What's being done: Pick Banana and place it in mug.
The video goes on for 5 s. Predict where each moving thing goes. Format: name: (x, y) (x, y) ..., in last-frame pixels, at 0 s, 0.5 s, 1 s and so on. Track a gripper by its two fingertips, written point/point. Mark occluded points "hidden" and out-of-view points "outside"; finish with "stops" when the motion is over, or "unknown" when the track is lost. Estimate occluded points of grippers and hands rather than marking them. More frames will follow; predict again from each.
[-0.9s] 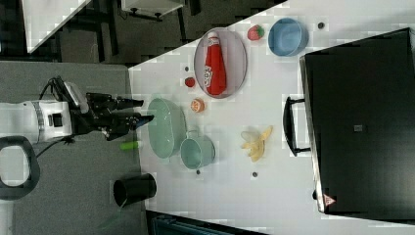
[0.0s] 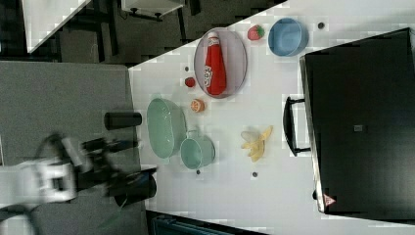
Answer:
peeled toy banana: (256, 143) (256, 143) (256, 144) (256, 146) (253, 147) (239, 146) (217, 148) (191, 155) (164, 166) (139, 177) (162, 187)
black robot gripper: (139, 143)/(157, 169) (197, 150)/(213, 171) (233, 152)/(247, 165) (254, 150)/(262, 153) (265, 146)/(269, 143) (249, 141)/(253, 138) (226, 142)/(231, 139) (200, 148)/(206, 146) (173, 158)/(178, 158) (147, 167)/(153, 169) (151, 160)/(160, 166)

